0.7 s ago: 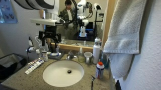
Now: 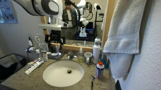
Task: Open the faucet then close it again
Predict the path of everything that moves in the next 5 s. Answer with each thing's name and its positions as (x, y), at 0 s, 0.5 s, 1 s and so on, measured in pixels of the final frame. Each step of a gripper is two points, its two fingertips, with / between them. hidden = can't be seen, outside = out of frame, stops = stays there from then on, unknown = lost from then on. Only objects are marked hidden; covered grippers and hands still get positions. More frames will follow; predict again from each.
gripper: (61, 49)/(50, 48) (70, 51)/(62, 51) (73, 51)/(65, 52) (75, 52)/(68, 53) (73, 53)/(70, 53) (72, 53)/(70, 53) (71, 53)/(70, 53) (71, 52)/(70, 52) stops

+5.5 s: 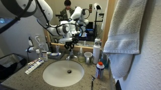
gripper: (71, 51)/(70, 51) (71, 51)/(70, 52) (71, 52)/(70, 52) (71, 52)/(70, 52) (71, 54)/(70, 54) (71, 54)/(70, 54) (71, 55)/(70, 55) (71, 55)/(70, 55) (72, 56)/(68, 56) (71, 59)/(64, 58) (69, 54)/(62, 53)

